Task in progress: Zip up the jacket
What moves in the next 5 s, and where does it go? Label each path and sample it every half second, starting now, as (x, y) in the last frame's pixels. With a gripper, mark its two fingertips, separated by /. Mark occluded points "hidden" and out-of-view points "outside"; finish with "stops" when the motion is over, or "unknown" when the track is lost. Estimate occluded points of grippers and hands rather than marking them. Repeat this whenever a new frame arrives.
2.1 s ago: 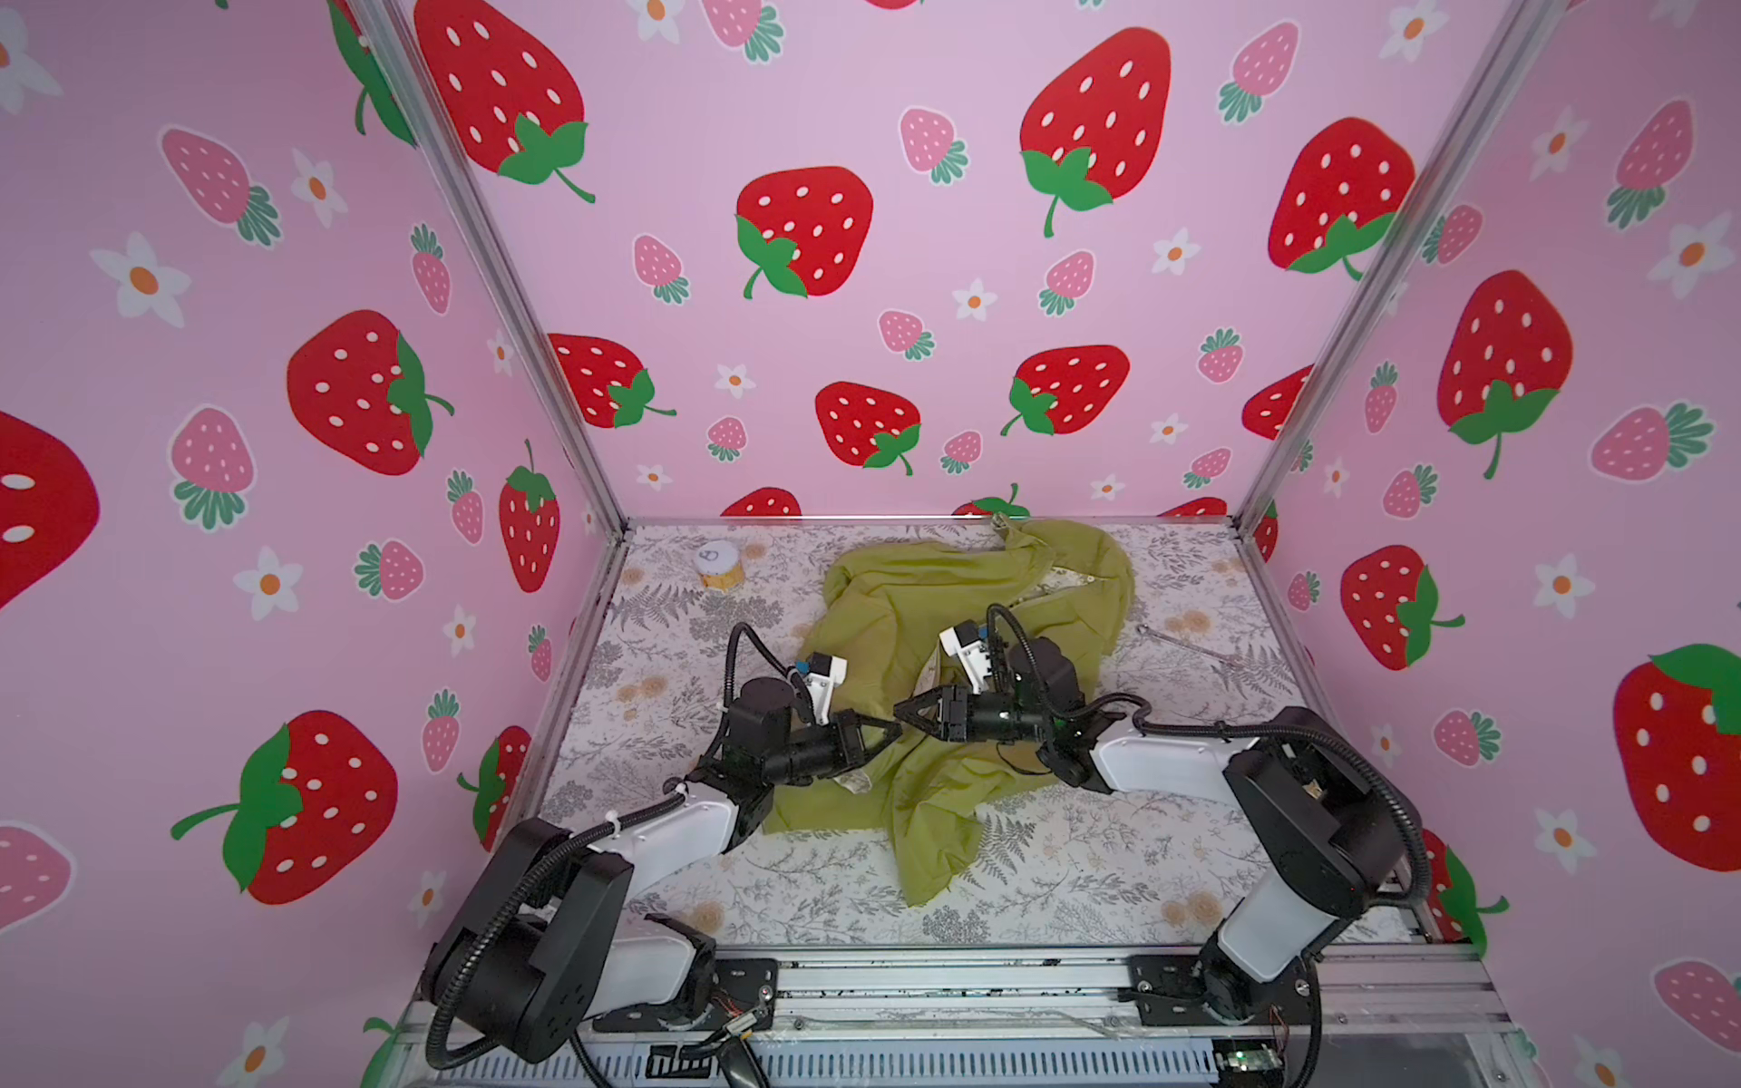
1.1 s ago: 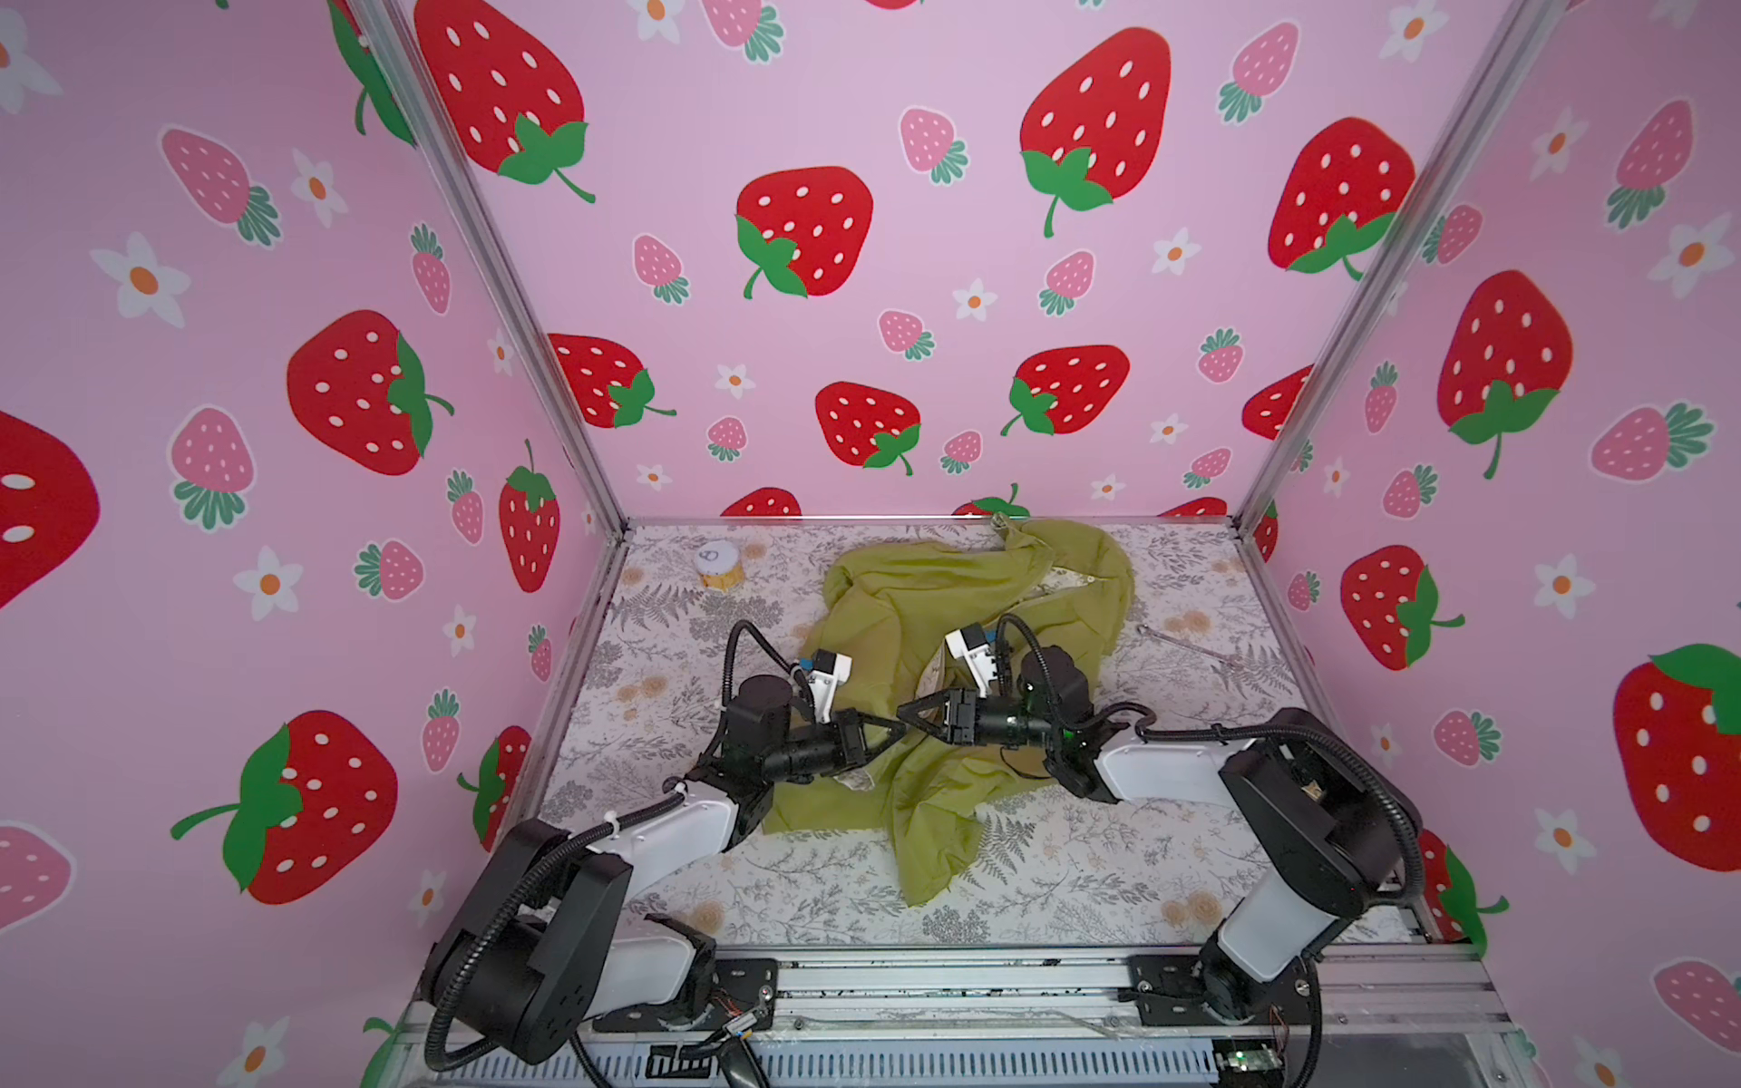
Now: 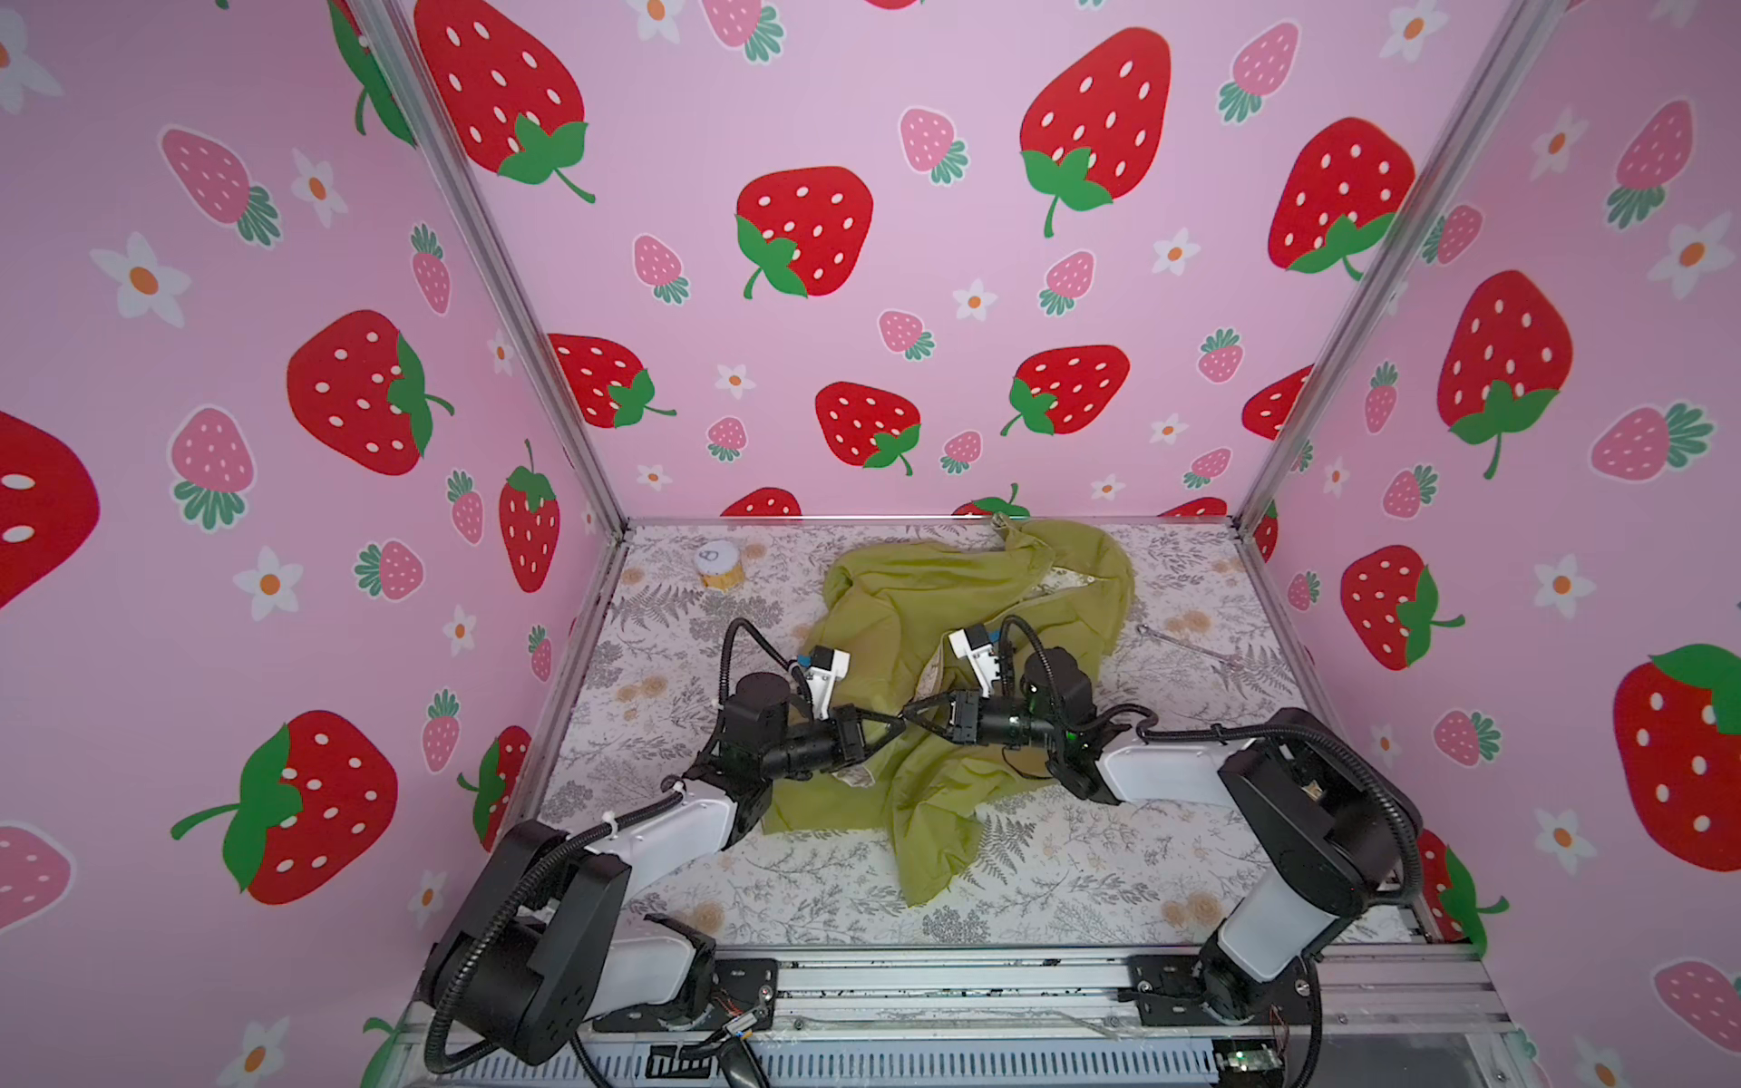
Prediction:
robot's left gripper: (901, 727)/(904, 726) (901, 725)/(904, 724) (901, 725)/(903, 724) (887, 726)/(897, 722) (878, 734)/(879, 733) (874, 735)/(874, 735) (870, 726)/(871, 725) (858, 725)/(859, 724) (835, 716)/(836, 716) (816, 703)/(817, 703) (788, 659)/(788, 659)
robot's right gripper: (902, 714)/(903, 715) (901, 713)/(903, 714) (901, 714)/(901, 714) (895, 713)/(895, 713) (897, 715)/(897, 715) (908, 704)/(908, 704) (917, 686)/(917, 686) (943, 662)/(943, 662) (966, 634)/(966, 634) (997, 601)/(997, 601) (1026, 552)/(1026, 552)

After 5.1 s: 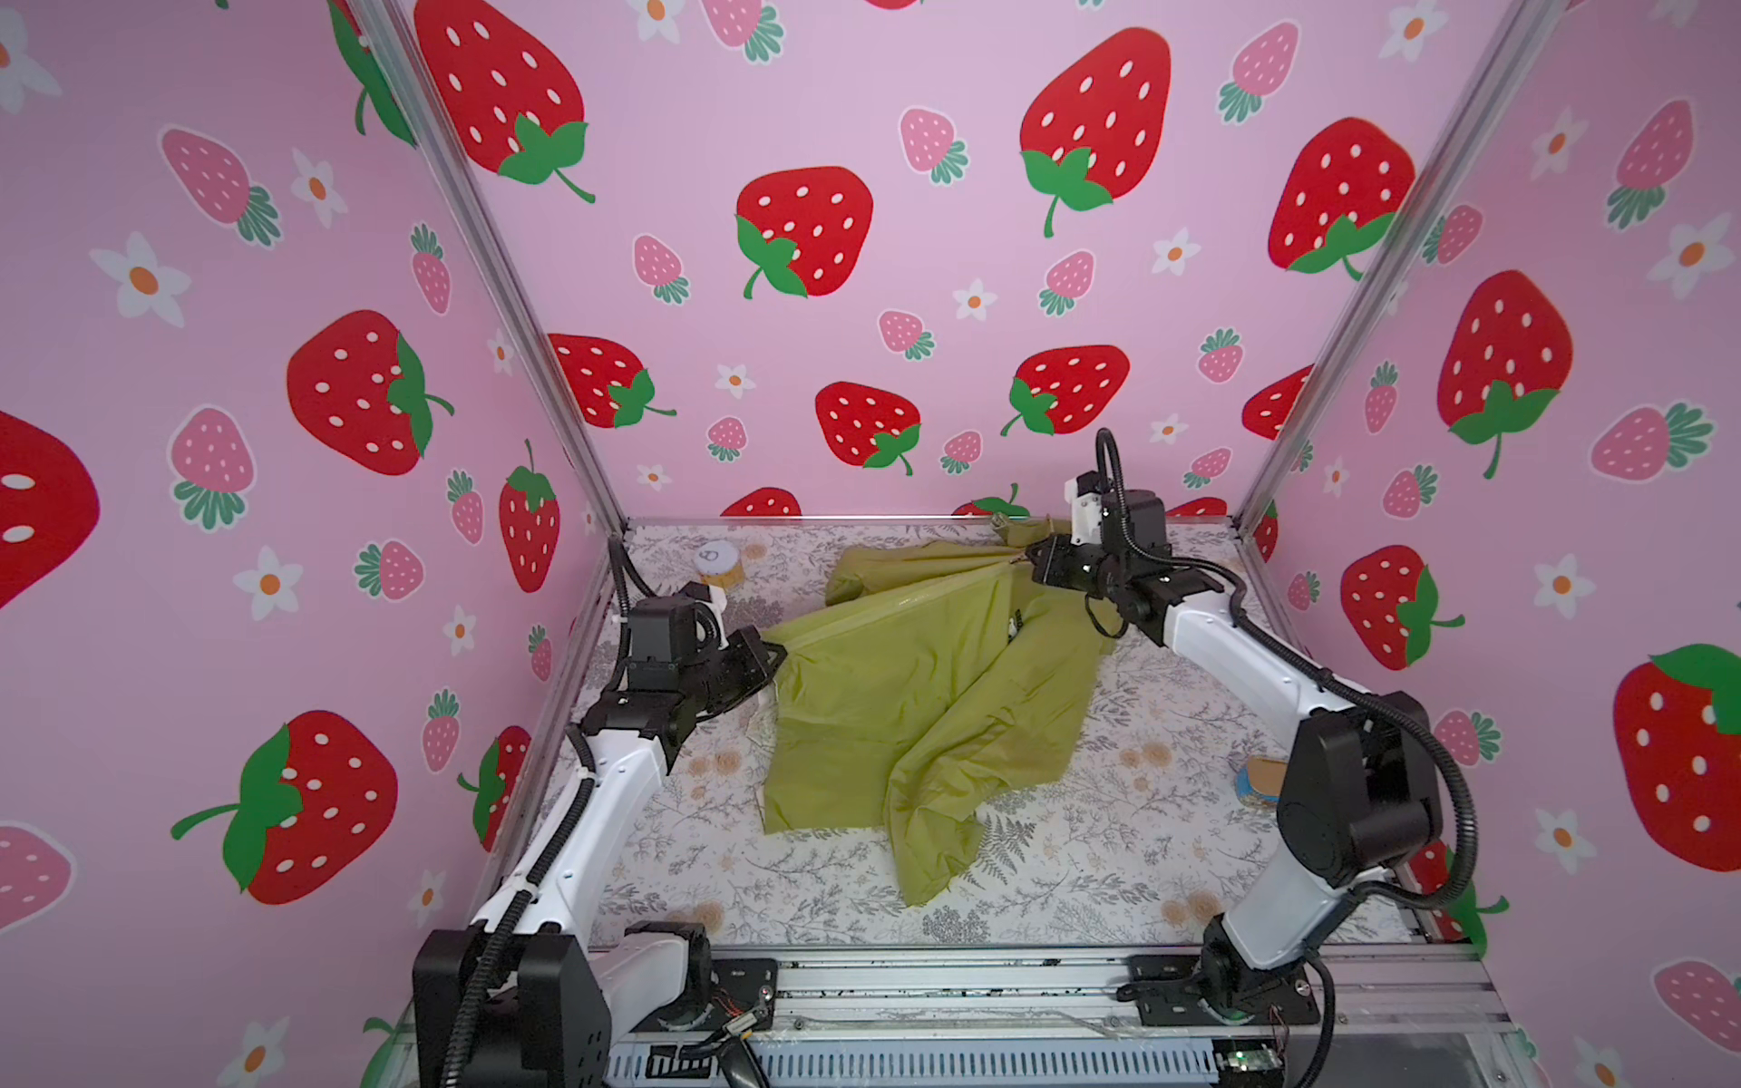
olive green jacket: (936, 688) (919, 675) (921, 633) (923, 591) (930, 573) (949, 634) stops
robot's left gripper: (782, 651)/(783, 650) (742, 603)/(743, 602) (727, 598)/(728, 597) (728, 478)/(729, 477) (752, 585)/(753, 584) (751, 693)/(751, 692) (656, 662)/(715, 625) (615, 658)/(685, 631) (700, 685)/(762, 681) (673, 678)/(737, 666) (674, 679)/(738, 667)
robot's right gripper: (1031, 548)/(1031, 548) (1077, 518)/(1077, 518) (1120, 514)/(1120, 514) (1132, 435)/(1132, 435) (1140, 512)/(1140, 512) (1118, 646)/(1118, 646) (1155, 595)/(1202, 619) (1211, 616)/(1280, 645) (1164, 665)/(1231, 681) (1153, 654)/(1221, 664) (1153, 654)/(1220, 664)

